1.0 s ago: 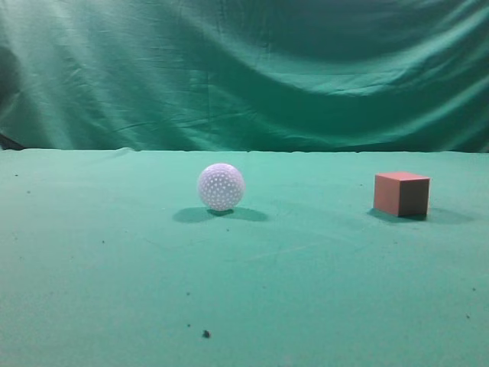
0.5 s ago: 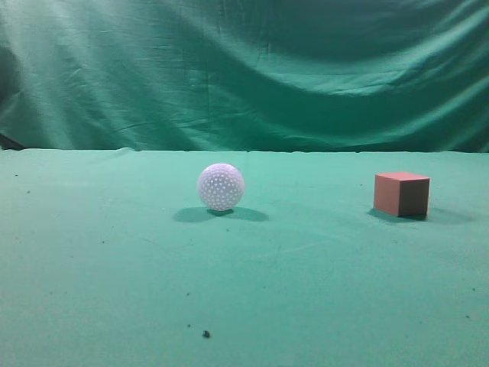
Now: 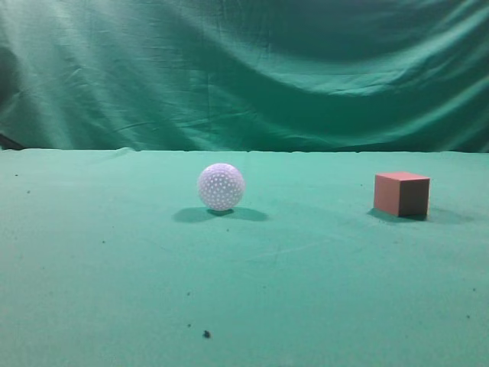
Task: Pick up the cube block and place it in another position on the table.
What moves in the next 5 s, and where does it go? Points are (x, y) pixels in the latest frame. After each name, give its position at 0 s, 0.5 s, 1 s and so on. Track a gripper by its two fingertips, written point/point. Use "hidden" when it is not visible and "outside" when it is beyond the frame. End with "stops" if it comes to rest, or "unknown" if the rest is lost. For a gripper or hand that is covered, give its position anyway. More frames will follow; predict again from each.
red cube block: (402, 193) (402, 193) (402, 193) (402, 193) (402, 193) (399, 180) (393, 150) (386, 123) (384, 168) stops
black robot gripper: outside outside outside outside outside (378, 162)/(435, 156) (378, 143)/(421, 140) (378, 127)/(408, 126) (372, 173)/(407, 169) (390, 64)/(409, 64) outside

